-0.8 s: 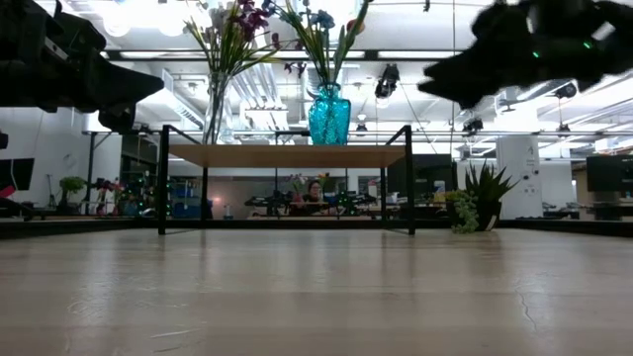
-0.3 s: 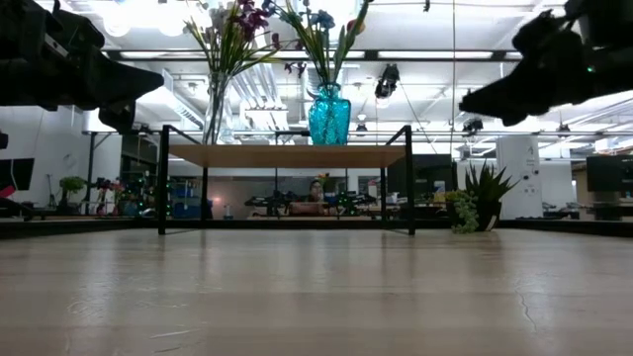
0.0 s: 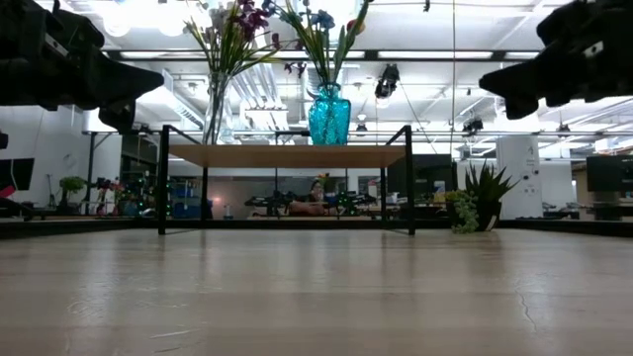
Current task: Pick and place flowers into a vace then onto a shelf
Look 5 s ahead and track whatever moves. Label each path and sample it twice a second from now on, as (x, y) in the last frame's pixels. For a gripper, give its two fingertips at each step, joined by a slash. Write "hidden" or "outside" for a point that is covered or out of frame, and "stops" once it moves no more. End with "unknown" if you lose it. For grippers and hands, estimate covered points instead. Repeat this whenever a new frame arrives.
robot's right gripper: (481, 79)/(478, 82) (492, 89)/(492, 89) (495, 91)/(495, 91) (501, 83)/(501, 83) stops

